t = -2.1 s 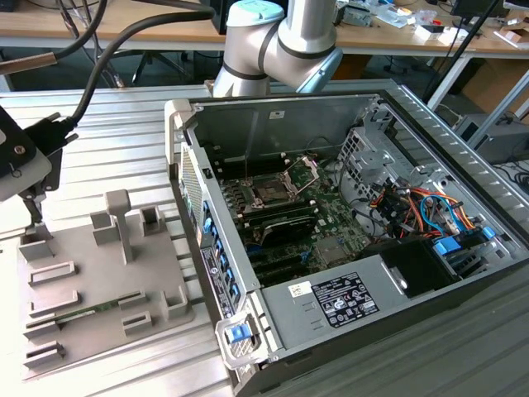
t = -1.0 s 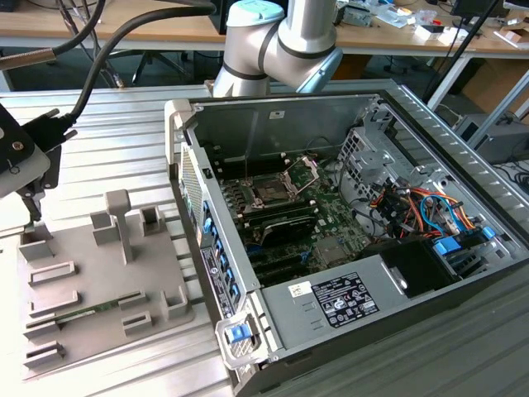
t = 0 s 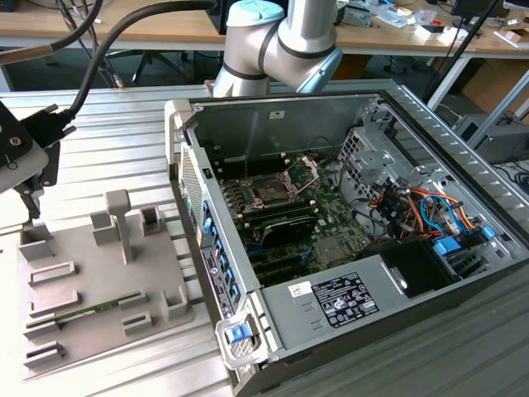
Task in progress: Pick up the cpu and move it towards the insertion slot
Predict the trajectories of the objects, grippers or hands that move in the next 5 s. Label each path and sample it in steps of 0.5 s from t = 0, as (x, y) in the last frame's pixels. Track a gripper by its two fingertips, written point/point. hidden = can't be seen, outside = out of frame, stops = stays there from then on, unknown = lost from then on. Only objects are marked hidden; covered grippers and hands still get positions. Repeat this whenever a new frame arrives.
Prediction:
silver square CPU: (4, 220) (4, 219) (3, 218) (2, 218) (2, 215) (1, 212) (1, 211) (0, 210) stops
gripper: (51, 228)/(4, 242) (51, 228)/(4, 242) (50, 227)/(3, 241) (50, 226)/(3, 240) (50, 226)/(2, 240) (48, 222)/outside (47, 221)/outside (47, 220)/outside stops

